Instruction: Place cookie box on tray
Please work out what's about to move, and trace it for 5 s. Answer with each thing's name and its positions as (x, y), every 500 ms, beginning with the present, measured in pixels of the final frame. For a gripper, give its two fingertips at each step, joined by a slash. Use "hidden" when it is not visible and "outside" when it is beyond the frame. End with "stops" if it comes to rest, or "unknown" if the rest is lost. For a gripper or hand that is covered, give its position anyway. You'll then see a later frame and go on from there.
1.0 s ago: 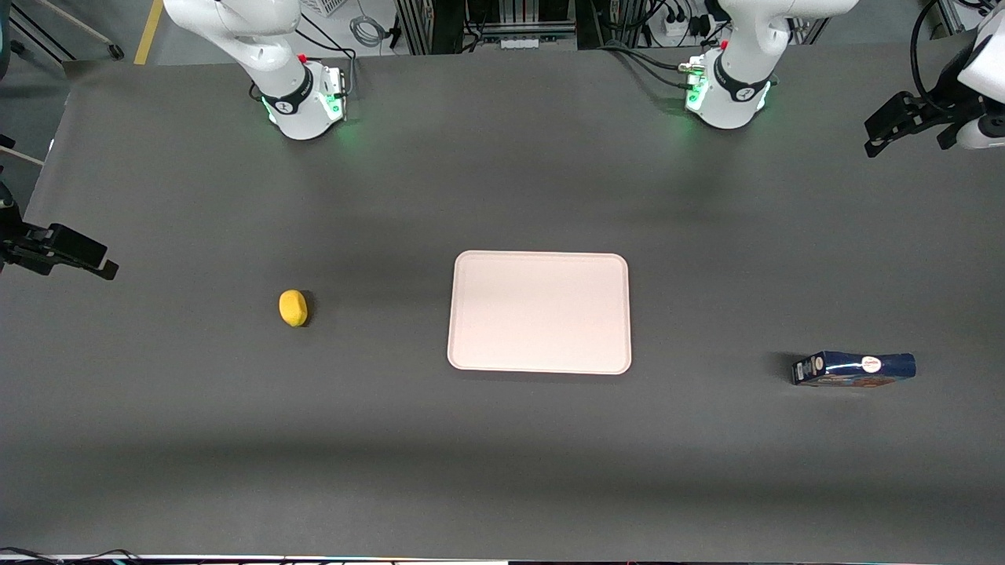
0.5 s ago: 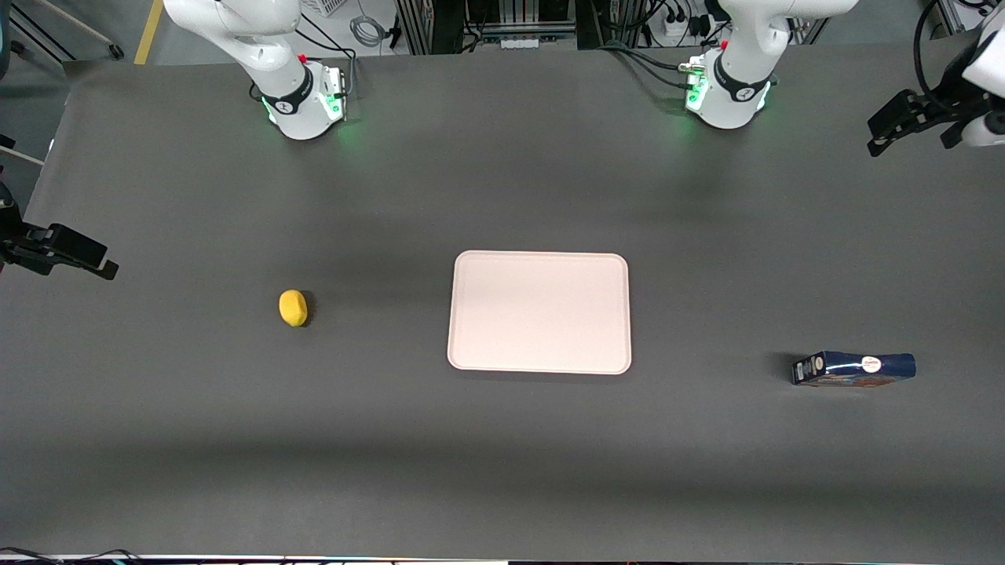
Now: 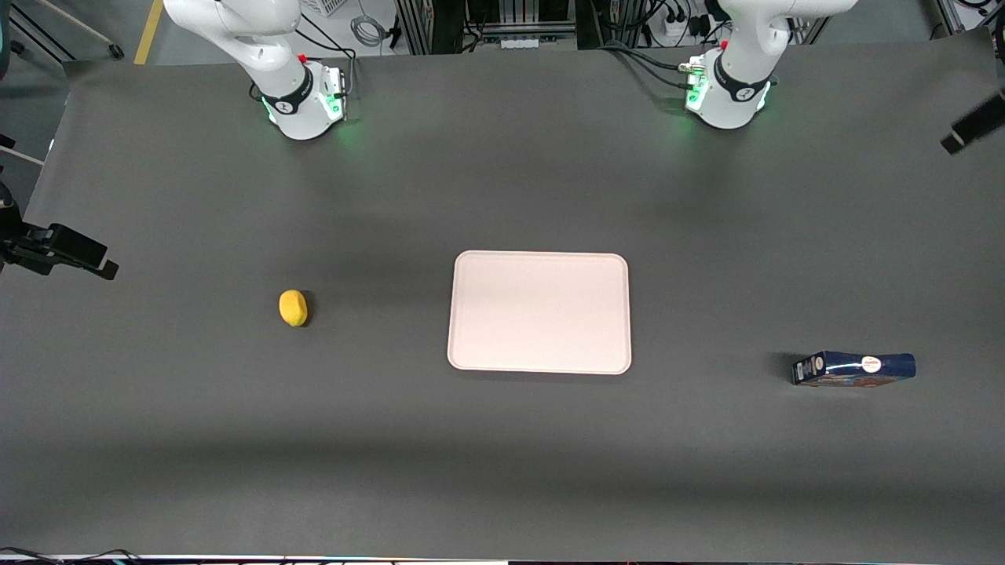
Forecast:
blue cookie box: (854, 369) (854, 369) (854, 369) (854, 369) (854, 369) (854, 369) (856, 379) (860, 346) (702, 286) (629, 302) (609, 316)
right gripper: (945, 148)/(953, 130) (940, 258)/(964, 212) (917, 347)/(915, 294) (885, 386)/(882, 337) (872, 394)/(870, 347) (859, 386)/(858, 359) (862, 388)/(862, 362) (873, 354)/(877, 329) (698, 291)/(716, 283) (617, 308)/(638, 305) (596, 317)/(618, 314)

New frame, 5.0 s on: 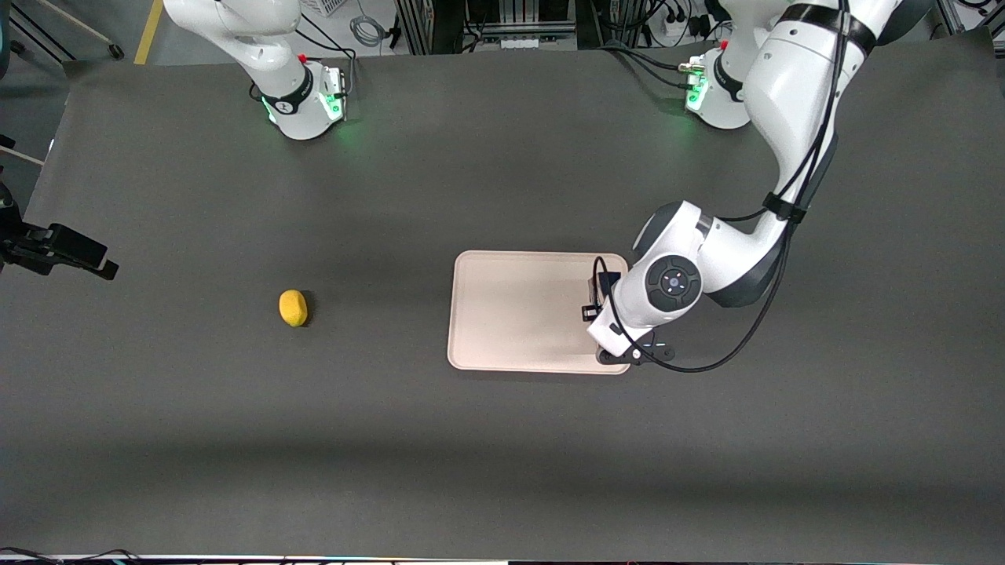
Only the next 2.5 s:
right gripper: (595, 317)/(617, 314) (592, 317)/(620, 314) (706, 242)/(725, 230) (855, 133)/(853, 107) (850, 128)/(847, 103) (848, 135)/(845, 110)

